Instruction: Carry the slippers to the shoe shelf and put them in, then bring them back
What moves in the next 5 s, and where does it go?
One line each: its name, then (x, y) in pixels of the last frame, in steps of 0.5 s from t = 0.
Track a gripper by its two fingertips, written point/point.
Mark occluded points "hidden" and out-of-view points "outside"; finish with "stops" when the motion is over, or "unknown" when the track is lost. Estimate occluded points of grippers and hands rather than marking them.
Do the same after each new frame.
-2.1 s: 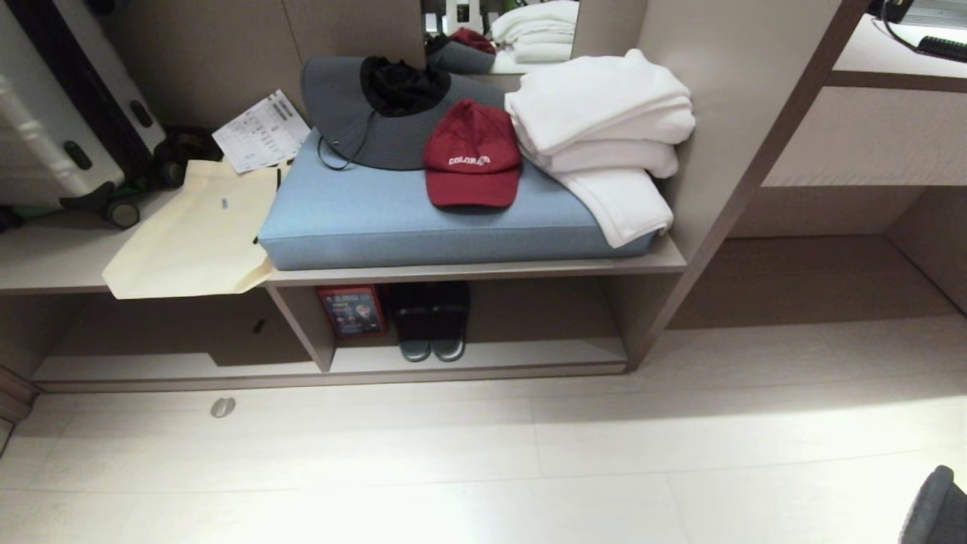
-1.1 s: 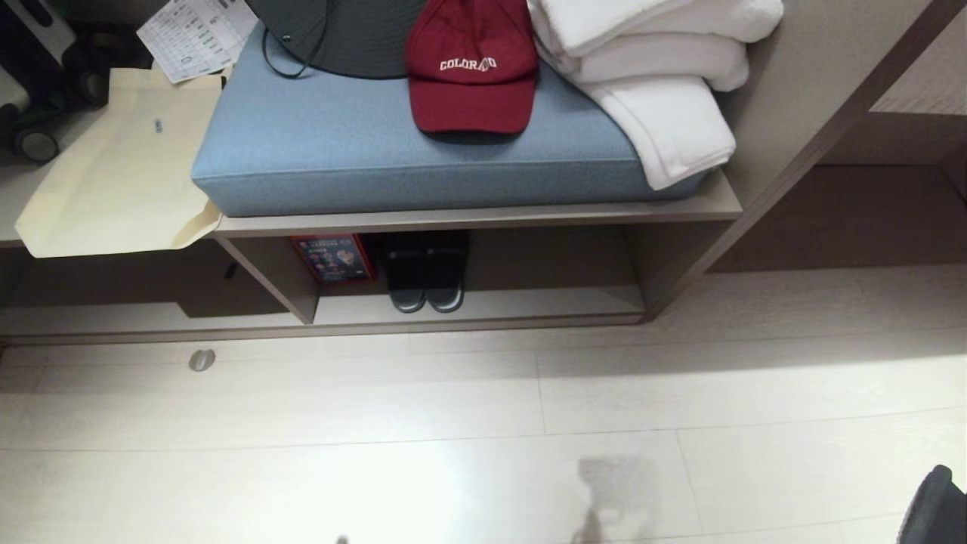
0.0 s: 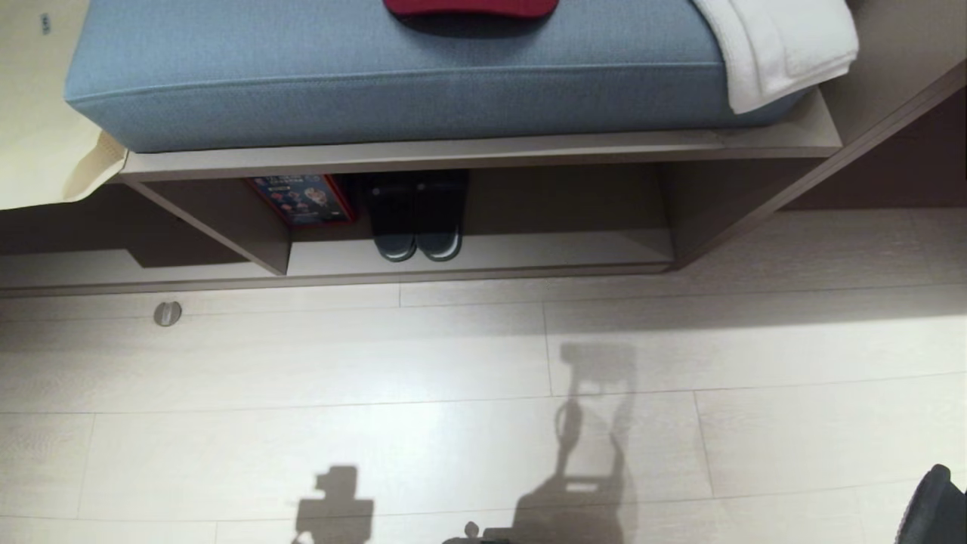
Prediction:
dark fabric slipper: (937, 514) (936, 514) (935, 514) (934, 514) (934, 514) (944, 499) (914, 405) (816, 273) (736, 154) (707, 83) (676, 76)
dark fabric slipper: hidden hidden hidden hidden hidden hidden (956, 278) (887, 216) (824, 149) (787, 80) (770, 69)
robot's right gripper: outside outside outside outside outside outside (926, 390)/(930, 389) (795, 213)/(798, 212) (771, 121)/(775, 120) (744, 28)/(747, 28) (714, 10)/(717, 9)

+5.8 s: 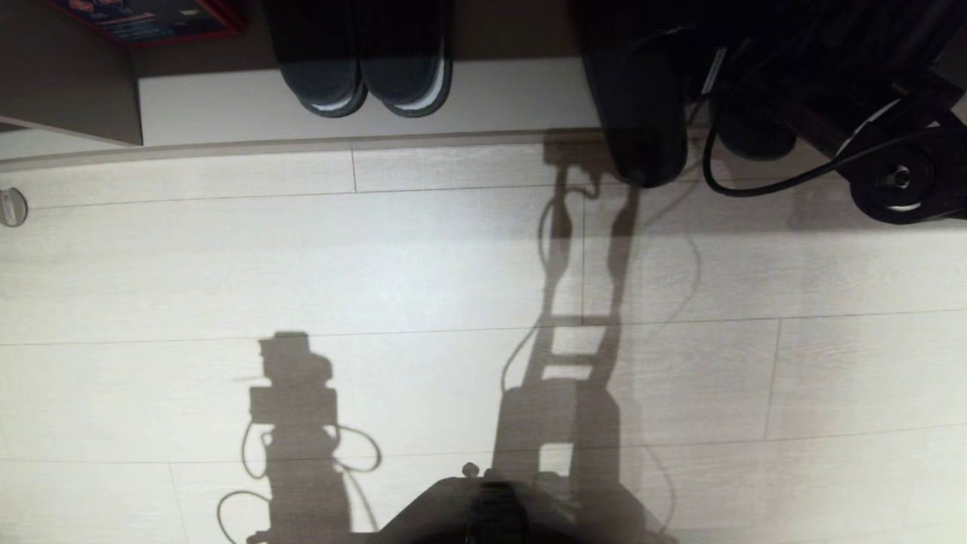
dark fabric slipper: (627, 63) (634, 78) (644, 79) (646, 79) (646, 80) (647, 80) (647, 79) (655, 76) (669, 70) (684, 61) (687, 57)
dark fabric slipper: (743, 53) (773, 59) (782, 59) (783, 59) (783, 59) (783, 59) (783, 59) (784, 59) stops
robot's right gripper: (669, 36)/(722, 21) (668, 49)/(735, 29) (676, 42)/(756, 18) (672, 84)/(753, 58) (714, 83)/(807, 46) (632, 74)/(683, 58) (589, 73)/(591, 73) (618, 36)/(621, 36) (644, 29)/(647, 29) (662, 6)/(664, 6) outside

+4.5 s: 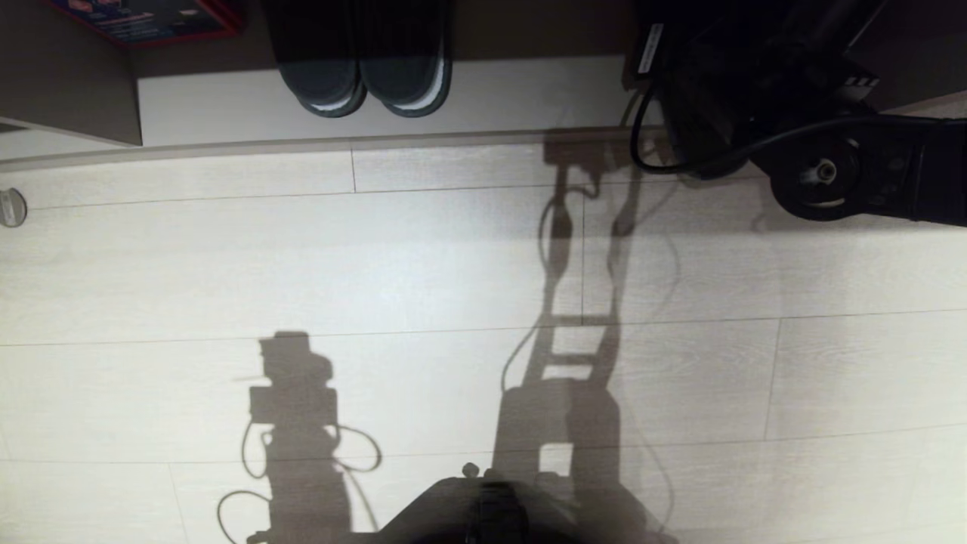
robot's right gripper: (662, 5)/(664, 5) outside outside outside (722, 32)/(725, 31) (884, 126)/(887, 125) outside outside outside outside outside

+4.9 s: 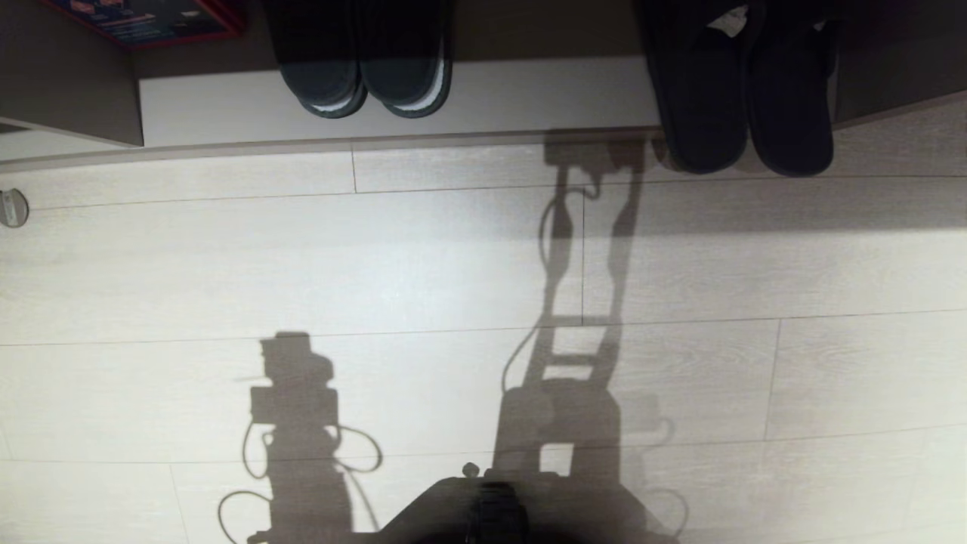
dark fabric slipper: (694, 59) (694, 59) (694, 59) (694, 59) (694, 59) (694, 59) (694, 59) (694, 59) (692, 59) (730, 93) (796, 149)
dark fabric slipper: (795, 63) (795, 63) (795, 63) (795, 63) (795, 63) (795, 63) (795, 63) (795, 63) (791, 63) (822, 66) (878, 71)
robot's right gripper: outside outside (870, 228)/(872, 228) (791, 67)/(793, 66) (746, 62)/(789, 53) (744, 58)/(824, 41) (730, 33)/(821, 27) (715, 18)/(808, 16) (729, 4)/(762, 6) (746, 1)/(749, 1) (761, 39)/(764, 39)

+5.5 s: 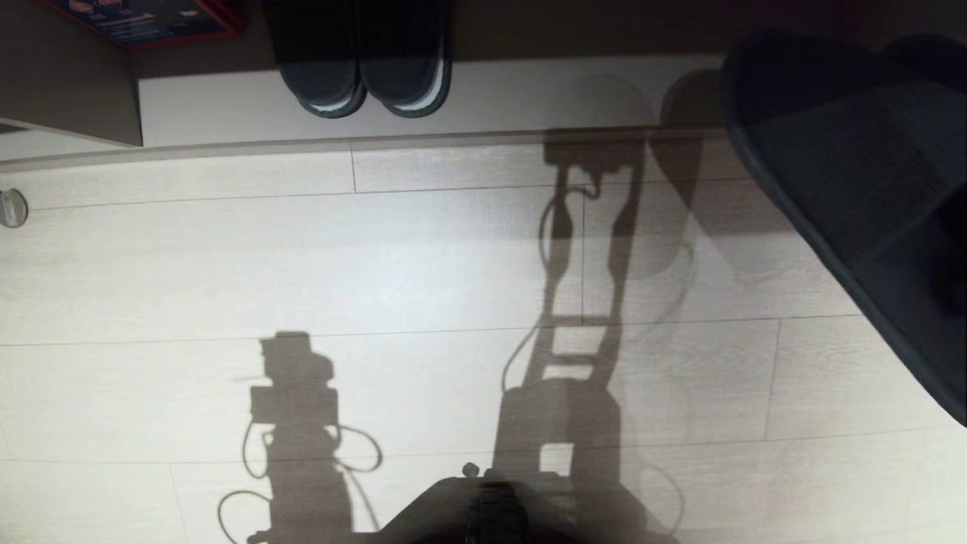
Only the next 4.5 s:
dark fabric slipper: (866, 209) (949, 271) (888, 484) (869, 500) stops
dark fabric slipper: (937, 76) hidden hidden (949, 471) stops
robot's right gripper: (915, 164)/(919, 163) outside outside outside stops

